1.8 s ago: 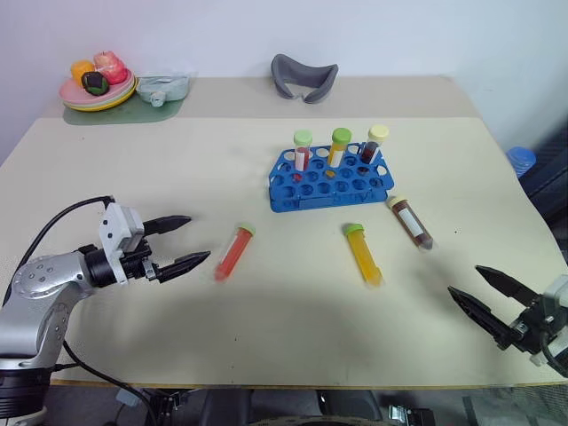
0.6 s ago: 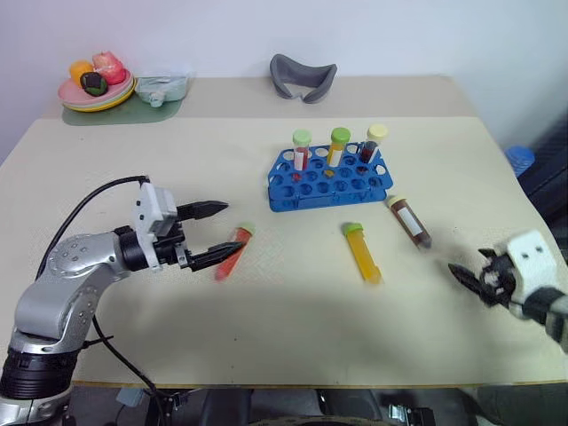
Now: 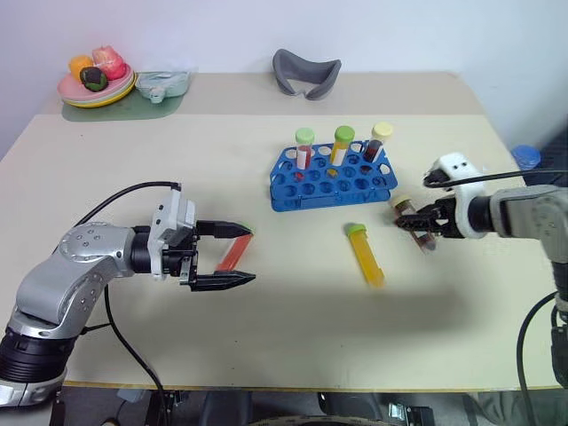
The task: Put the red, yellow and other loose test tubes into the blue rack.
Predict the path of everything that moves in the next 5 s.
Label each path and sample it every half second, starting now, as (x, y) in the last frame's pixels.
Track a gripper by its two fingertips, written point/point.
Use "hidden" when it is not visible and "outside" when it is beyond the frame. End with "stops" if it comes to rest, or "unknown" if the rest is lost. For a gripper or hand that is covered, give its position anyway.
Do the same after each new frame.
brown test tube with cream cap: (410, 223) (410, 223) (407, 219) (404, 216) (390, 190) (383, 170) (377, 151) (377, 145) (383, 147) (384, 148) (378, 159)
left gripper: (252, 232)/(257, 277) (254, 232)/(257, 278) (254, 231)/(258, 277) (255, 230)/(260, 276) (254, 227)/(261, 272) (251, 221)/(262, 264) (248, 215)/(263, 255) (247, 211)/(264, 249) stops
right gripper: (417, 213)/(395, 223) (411, 218)/(390, 225) (406, 214)/(389, 220) (402, 209)/(387, 214) (390, 179)/(376, 184) (389, 160)/(373, 161) (387, 140)/(370, 138) (390, 134)/(372, 130) (397, 135)/(377, 130) (397, 136)/(378, 132) (399, 139)/(369, 138)

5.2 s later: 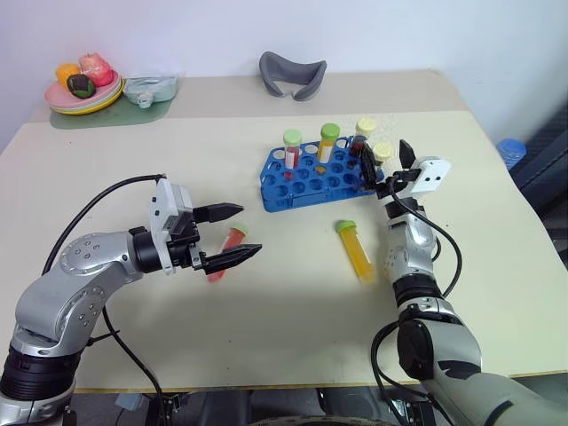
yellow test tube with green cap: (357, 252) (357, 252) (361, 253) (363, 253) (363, 253) (363, 253) (363, 253) (364, 252) (355, 214) (354, 139) (343, 144)
left gripper: (244, 208)/(263, 246) (245, 217)/(260, 255) (248, 220)/(258, 260) (250, 223)/(257, 263) (251, 224)/(258, 264) (252, 224)/(260, 263) (253, 223)/(261, 263) (251, 223)/(260, 263) (248, 220)/(258, 259) (246, 216)/(258, 253) (239, 211)/(254, 246)
right gripper: (401, 139)/(365, 142) (427, 154)/(383, 165) (388, 194)/(355, 208) (377, 221)/(345, 231) (379, 229)/(345, 238) (375, 230)/(341, 240) (372, 231)/(340, 241) (368, 235)/(348, 241) (361, 196)/(343, 199) (367, 119)/(347, 119) (358, 128)/(336, 130)

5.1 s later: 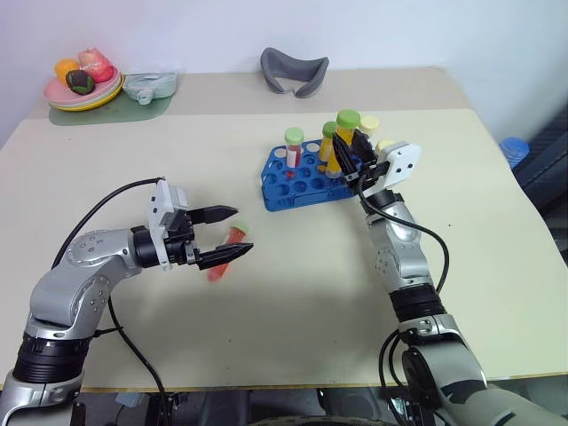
yellow test tube with green cap: (341, 145) (345, 150) (348, 153) (343, 158) (342, 162) (342, 166) (342, 171) (344, 172) stops
left gripper: (238, 210)/(254, 245) (234, 213)/(250, 248) (235, 212)/(251, 247) (235, 209)/(251, 243) (233, 208)/(250, 243) (233, 208)/(250, 242) (228, 208)/(247, 242) (215, 204)/(239, 235) (202, 201)/(232, 229) (197, 204)/(229, 228) (205, 210)/(233, 233)
right gripper: (356, 130)/(334, 132) (360, 135)/(338, 138) (363, 140)/(341, 141) (357, 146)/(336, 147) (355, 150)/(334, 152) (372, 165)/(342, 177) (390, 208)/(358, 235) (384, 213)/(360, 249) (377, 218)/(362, 262) (373, 219)/(363, 269) (372, 220)/(362, 269)

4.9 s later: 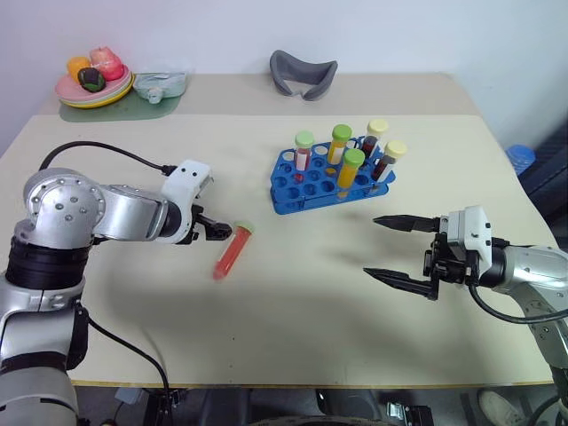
red test tube with light green cap: (233, 250) (233, 250) (233, 250) (233, 250) (233, 250) (227, 248) (228, 246) (239, 215) (269, 135) (286, 110) (303, 124)
left gripper: (202, 209)/(231, 233) (213, 213)/(243, 233) (222, 222)/(251, 237) (226, 222)/(255, 236) (231, 223)/(258, 234) (223, 223)/(248, 233) (223, 228)/(244, 236) (238, 198)/(252, 202) (271, 111)/(279, 114) (283, 89)/(295, 92) (302, 105)/(315, 111)
right gripper: (372, 220)/(362, 269) (372, 218)/(361, 267) (371, 217)/(359, 266) (373, 217)/(361, 265) (375, 217)/(362, 264) (377, 216)/(364, 264) (376, 215)/(363, 263) (377, 209)/(362, 257) (378, 199)/(356, 242) (378, 186)/(349, 225) (385, 189)/(349, 219)

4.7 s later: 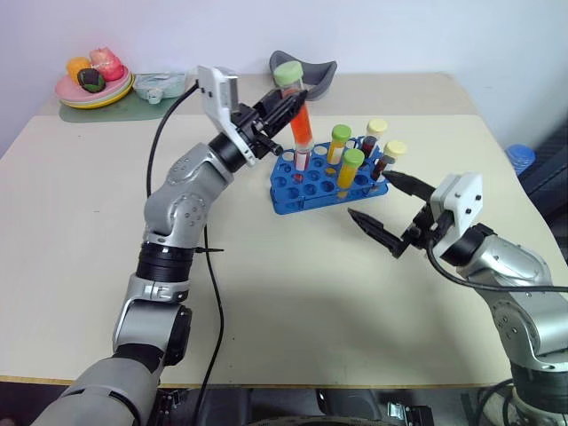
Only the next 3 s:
red test tube with light green cap: (296, 109) (308, 135) (314, 153) (316, 166) (315, 172) (313, 175) (311, 178)
left gripper: (292, 89)/(307, 91) (309, 117)/(320, 124) (317, 137)/(327, 148) (319, 152)/(330, 166) (295, 163)/(310, 181) (255, 176)/(274, 200) (217, 201)/(240, 232)
right gripper: (382, 172)/(347, 209) (387, 199)/(350, 226) (397, 212)/(358, 235) (409, 214)/(368, 237) (418, 220)/(377, 243) (429, 230)/(389, 254) (447, 244)/(408, 268)

